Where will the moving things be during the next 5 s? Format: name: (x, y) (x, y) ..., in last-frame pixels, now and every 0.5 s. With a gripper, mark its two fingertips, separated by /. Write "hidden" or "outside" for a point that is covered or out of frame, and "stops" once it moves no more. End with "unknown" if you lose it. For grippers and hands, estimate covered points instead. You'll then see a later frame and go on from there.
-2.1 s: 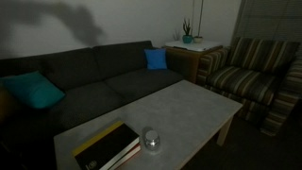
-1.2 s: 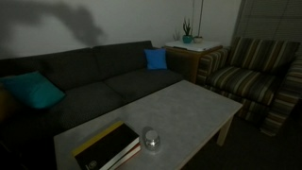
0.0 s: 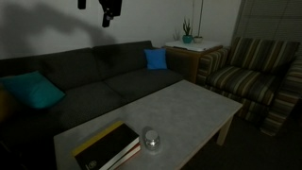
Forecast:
black two-finger gripper: (82, 8)/(105, 26) (85, 10)/(108, 29) (95, 29)/(117, 47) (106, 49)/(127, 67) (116, 66)/(135, 85) (120, 69)/(138, 89) (132, 90)/(147, 107) (135, 100)/(150, 118) (139, 111)/(153, 126) (142, 122)/(156, 136) (144, 126)/(159, 139)

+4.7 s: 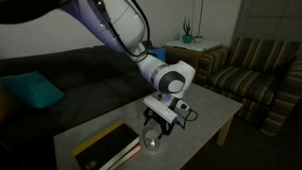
black two-finger gripper: (144, 126)/(159, 139) (144, 126)/(159, 139) (142, 127)/(155, 139) (143, 134)/(157, 145) (145, 135)/(157, 145) (146, 135)/(158, 145) (146, 134)/(159, 144) (147, 133)/(159, 143) (147, 132)/(160, 142) (150, 134)/(159, 140) (149, 132)/(158, 139)

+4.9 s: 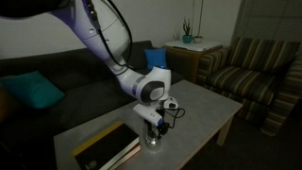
silver jar lid: (151, 136) (152, 133) (149, 140) (146, 148) (143, 156) (146, 161) stops
black two-finger gripper: (149, 133)/(158, 139) (149, 130)/(159, 137) (146, 137)/(156, 144) (143, 145)/(153, 152) (140, 153)/(150, 161) (144, 158)/(153, 167) (144, 159)/(153, 168) (143, 155)/(155, 167) (143, 147)/(156, 159) (141, 142)/(155, 154) (137, 139)/(152, 150)

